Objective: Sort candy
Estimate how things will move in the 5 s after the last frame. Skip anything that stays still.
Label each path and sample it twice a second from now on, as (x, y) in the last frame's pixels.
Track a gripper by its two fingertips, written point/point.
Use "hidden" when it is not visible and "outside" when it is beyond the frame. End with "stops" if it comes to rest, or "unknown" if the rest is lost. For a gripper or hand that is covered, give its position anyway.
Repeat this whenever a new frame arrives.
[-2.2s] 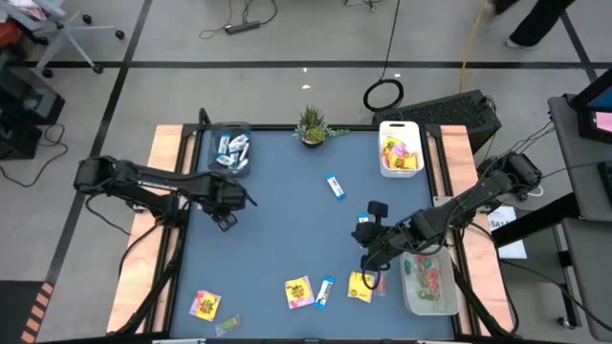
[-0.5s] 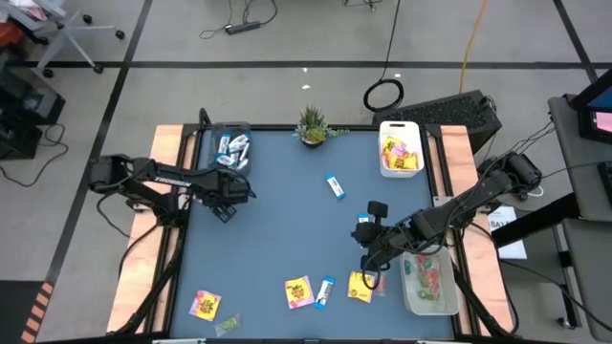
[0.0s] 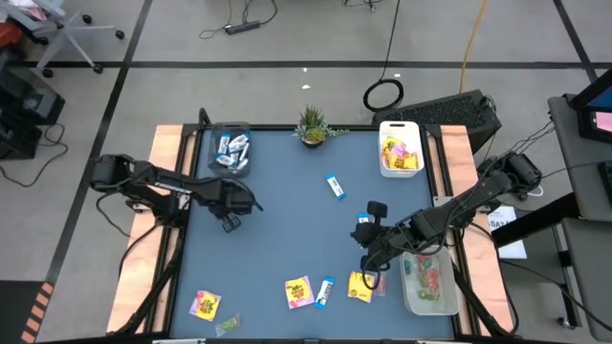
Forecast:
yellow candy packet: hidden (274, 239) (285, 259) (288, 259) (294, 254) (312, 232) (343, 199) (374, 166) (393, 146) (395, 149) (398, 155)
robot's left gripper: (221, 208)/(221, 209) (272, 247)/(272, 247) (281, 264)/(281, 264) (285, 263)/(285, 263) (289, 259)/(288, 261) (294, 233)/(290, 247) (296, 221)/(295, 236) (294, 213)/(293, 229) stops
robot's right gripper: (352, 234)/(352, 234) (330, 248)/(330, 245) (302, 261)/(300, 247) (297, 263)/(295, 252) (294, 258)/(294, 257) (314, 231)/(314, 231) (369, 173)/(369, 173) (391, 155)/(391, 155) (400, 149)/(400, 148) (394, 149)/(404, 142) (369, 209)/(375, 200)

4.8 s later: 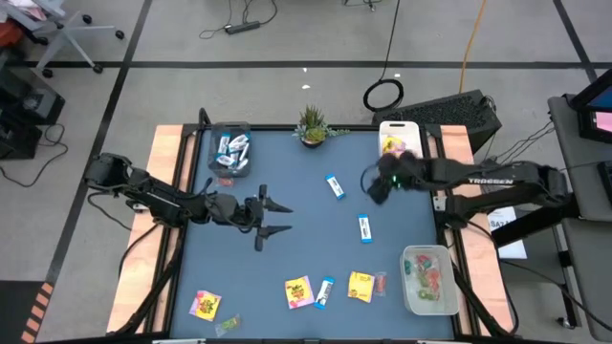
red candy in clear wrapper: (380, 284) (380, 284) hidden hidden hidden hidden hidden hidden hidden (428, 274) (428, 273)
robot's left gripper: (293, 212)/(292, 227) (292, 212)/(292, 227) (292, 212)/(292, 227) (292, 212)/(292, 227) (292, 212)/(292, 227) (292, 212)/(292, 228) (292, 213)/(291, 228) (292, 213)/(291, 228) (287, 207)/(287, 222) (279, 197)/(280, 212) (279, 196)/(280, 209)
robot's right gripper: (372, 178)/(382, 169) (378, 252)/(382, 243) (380, 277)/(385, 265) (378, 281)/(382, 270) (381, 288)/(380, 278) (386, 296)/(383, 285) (384, 281)/(384, 281) (422, 275)/(422, 275) (422, 261)/(426, 254) (363, 220)/(370, 212) (340, 195)/(349, 186)

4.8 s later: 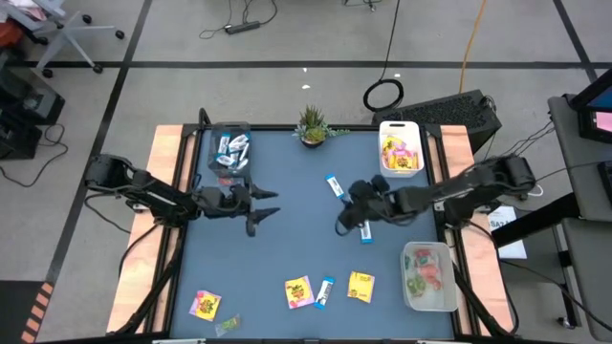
blue and white candy bar: (335, 186) (335, 186) (322, 196) (308, 206) (303, 212) (301, 211) (271, 178) (239, 148) (234, 151) hidden (235, 153)
robot's left gripper: (279, 196)/(280, 210) (279, 196)/(280, 209) (277, 187)/(280, 197) (284, 193)/(288, 203) (298, 202)/(300, 212) (299, 210)/(299, 211) (278, 185)/(278, 186) (230, 142)/(232, 143) (226, 138)/(231, 142) (242, 144)/(251, 155) (270, 184)/(274, 197)
robot's right gripper: (343, 201)/(352, 192) (336, 195)/(345, 188) (335, 194)/(337, 192) (312, 208)/(312, 207) (308, 215)/(308, 214) (307, 215)/(309, 209) (308, 217)/(314, 203) (309, 217)/(313, 205) (310, 217)/(314, 205) (313, 221)/(317, 208) (341, 245)/(346, 234)

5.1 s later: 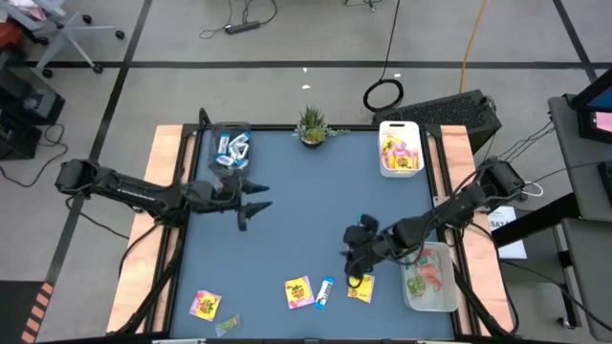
yellow and pink candy packet: (299, 291) (299, 291) (299, 291) (303, 285) (326, 233) (377, 163) (394, 151) stops
blue and white candy bar: (364, 228) (364, 228) (364, 228) (364, 228) (364, 228) (364, 228) (364, 228) (364, 228) (364, 228) (360, 227) (339, 219)
robot's right gripper: (341, 252)/(345, 240) (311, 286)/(309, 273) (303, 289)/(299, 277) (302, 283)/(301, 283) (326, 224)/(326, 224) (387, 161)/(387, 161) (412, 152)/(412, 152) (393, 158)/(401, 154) (370, 200)/(377, 194) (363, 221)/(372, 215) (357, 223)/(360, 219)

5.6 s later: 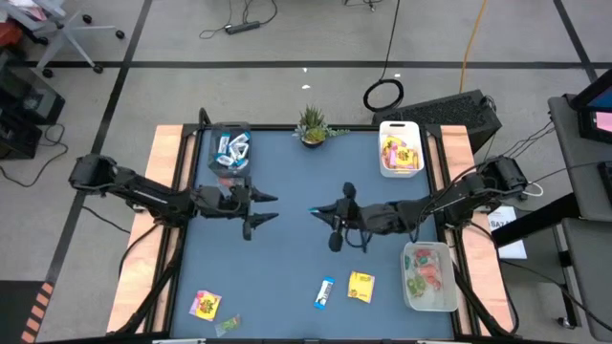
blue and white candy bar: (315, 210) (312, 208) (312, 212) (311, 212) (295, 196) (258, 156) (240, 140) stops
robot's left gripper: (278, 200)/(278, 215) (297, 204)/(296, 220) (316, 209)/(314, 226) (318, 215)/(318, 220) (313, 212)/(313, 214) (251, 158)/(252, 159) (229, 148)/(230, 149) (233, 143)/(240, 151) (230, 191)/(231, 198) (229, 183)/(228, 194) (231, 176)/(230, 187)
robot's right gripper: (313, 211)/(313, 210) (308, 210)/(308, 208) (308, 212)/(308, 211) (308, 212)/(308, 210) (316, 203)/(321, 188) (335, 194)/(338, 187) (335, 193)/(335, 192) stops

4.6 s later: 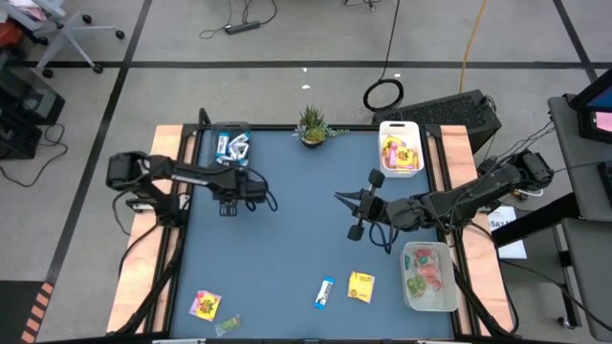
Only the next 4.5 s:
red candy in clear wrapper: hidden hidden hidden hidden (299, 211) (304, 221) (304, 226) (306, 230) (327, 235) (374, 256)
robot's left gripper: (229, 179)/(229, 192) (229, 175)/(229, 185) (227, 181)/(227, 185) (255, 203)/(255, 203) (303, 209)/(303, 209) (304, 220)/(304, 221) (305, 229)/(305, 229) (305, 227)/(304, 234) (302, 229)/(298, 245) (300, 239)/(294, 255)
robot's right gripper: (336, 195)/(336, 194) (336, 195)/(336, 194) (336, 195)/(336, 194) (341, 209)/(341, 208) (326, 224)/(327, 221) (312, 232)/(315, 218) (308, 237)/(308, 225) (306, 239)/(306, 238) (327, 243)/(327, 242) (385, 266)/(386, 265)

